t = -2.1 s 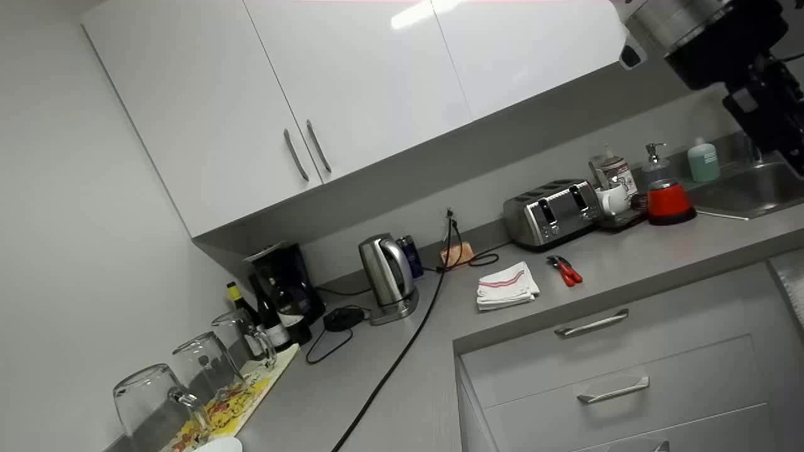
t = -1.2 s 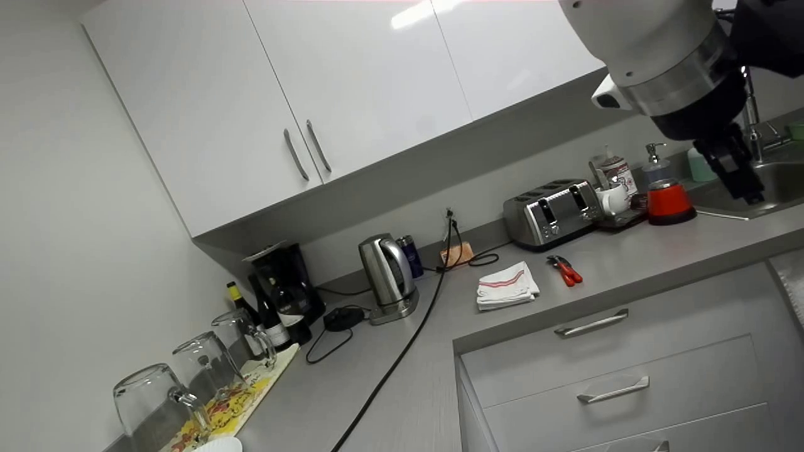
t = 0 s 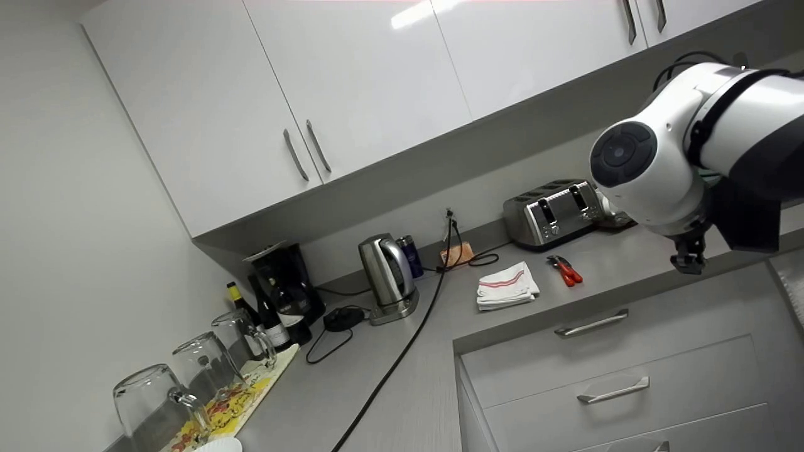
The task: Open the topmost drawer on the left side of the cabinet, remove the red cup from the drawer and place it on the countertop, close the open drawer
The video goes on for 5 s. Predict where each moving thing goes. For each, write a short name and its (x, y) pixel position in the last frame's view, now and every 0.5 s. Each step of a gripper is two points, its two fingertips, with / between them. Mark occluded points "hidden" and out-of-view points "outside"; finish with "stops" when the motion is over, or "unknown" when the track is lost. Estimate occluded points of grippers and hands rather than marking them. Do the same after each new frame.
gripper: (702, 211)/(696, 260) (711, 214)/(707, 263) (693, 229)/(697, 277) (670, 255)/(676, 299) (656, 281)/(664, 323) (652, 303)/(661, 343) (635, 298)/(643, 335) (622, 296)/(631, 332) (623, 298)/(631, 333) (620, 304)/(629, 339) (614, 307)/(617, 326)

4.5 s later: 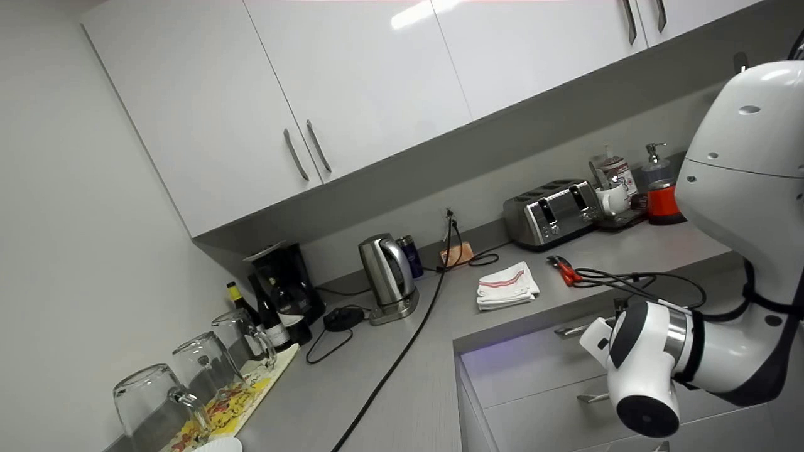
gray drawer with metal handle: (605, 342) (605, 342) (605, 342) (605, 342) (605, 342) (605, 342) (605, 342) (605, 342) (605, 342) (609, 346) (615, 355)
gripper: (621, 304)/(630, 340) (614, 306)/(618, 327) (614, 318)/(614, 319) (606, 308)/(607, 315) (608, 308)/(612, 330) (607, 307)/(610, 332) (605, 313)/(606, 320) (604, 313)/(605, 319) (602, 315)/(603, 321) (605, 319)/(606, 325) (608, 323)/(609, 330)

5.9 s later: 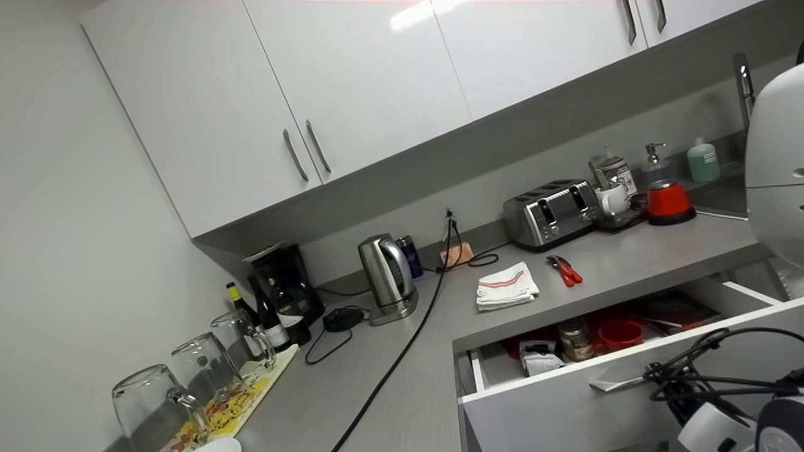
gray drawer with metal handle: (626, 372) (630, 378) (634, 384) stops
red cup: (619, 343) (633, 354) (647, 366) (652, 370) stops
small jar with gold lid: (577, 340) (585, 350) (593, 360) stops
white and blue packet: (543, 360) (549, 371) (555, 382) stops
gripper: (648, 365)/(649, 373) (672, 391)/(675, 402) (643, 390)/(649, 434) (579, 328)/(573, 381) (568, 282)/(556, 328) (593, 275)/(579, 315) (626, 274)/(613, 315) (661, 277)/(650, 317) (677, 289)/(666, 328) (678, 300)/(666, 338) (665, 309)/(652, 345)

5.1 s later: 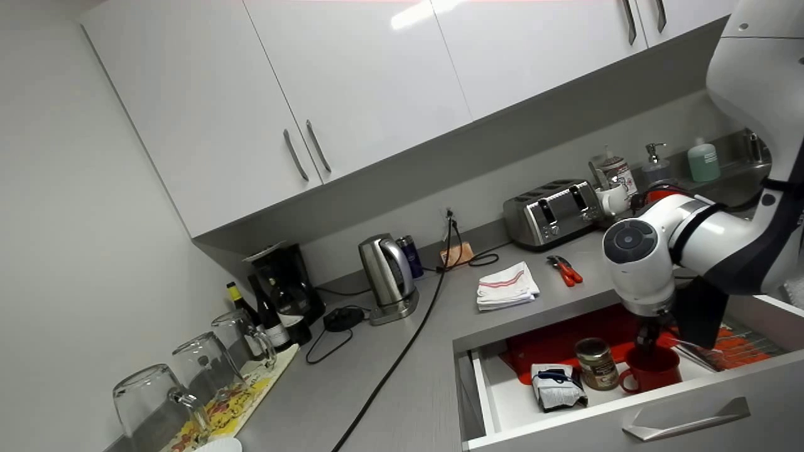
red cup: (652, 370) (652, 370) (648, 370) (639, 365) (620, 363) (591, 353) (575, 315) (573, 271) (594, 254) (617, 244) (634, 242)
small jar with gold lid: (597, 364) (597, 364) (596, 364) (588, 366) (577, 368) stops
gripper: (664, 311)/(652, 347) (663, 327)/(654, 363) (655, 341)/(651, 358) (648, 345)/(647, 349) (627, 345)/(627, 348) (601, 341)/(600, 343) (582, 299)/(581, 301) (587, 260)/(585, 262) (614, 247)/(612, 249) (637, 239)/(634, 240) (656, 233)/(653, 235)

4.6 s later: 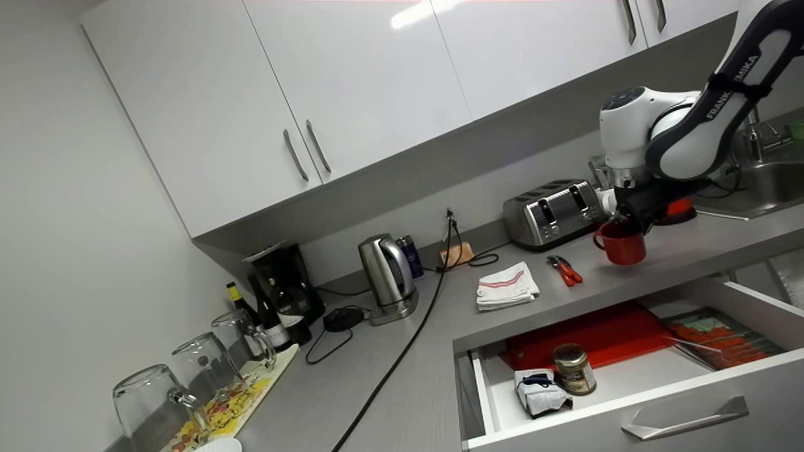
gripper: (643, 237)/(640, 238) (657, 235)/(654, 236) (657, 238)/(653, 240) (667, 234)/(644, 247) (662, 229)/(628, 246) (656, 224)/(620, 240) (635, 207)/(599, 221) (597, 209)/(563, 229) (580, 257)/(552, 287) (590, 305)/(570, 345) (607, 343)/(600, 392)

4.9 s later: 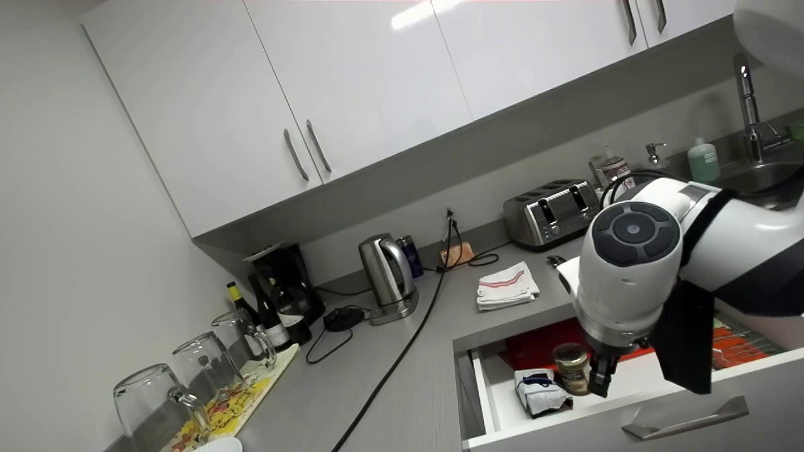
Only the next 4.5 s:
gray drawer with metal handle: (636, 387) (636, 387) (636, 387) (636, 387) (636, 387) (636, 387) (635, 385) (632, 379) (627, 371) (622, 363)
small jar with gold lid: (574, 369) (574, 369) (574, 369) (574, 369) (574, 369) (574, 369) (573, 366) (568, 359) (560, 350) (552, 341)
white and blue packet: (543, 392) (543, 392) (543, 392) (543, 392) (543, 392) (543, 392) (541, 389) (537, 381) (531, 370) (526, 359)
gripper: (606, 335)/(595, 382) (604, 358)/(608, 415) (619, 381)/(632, 444) (628, 395)/outside (641, 413)/outside (649, 418)/outside (646, 418)/outside (638, 405)/outside (630, 378)/(647, 431) (629, 354)/(637, 399)

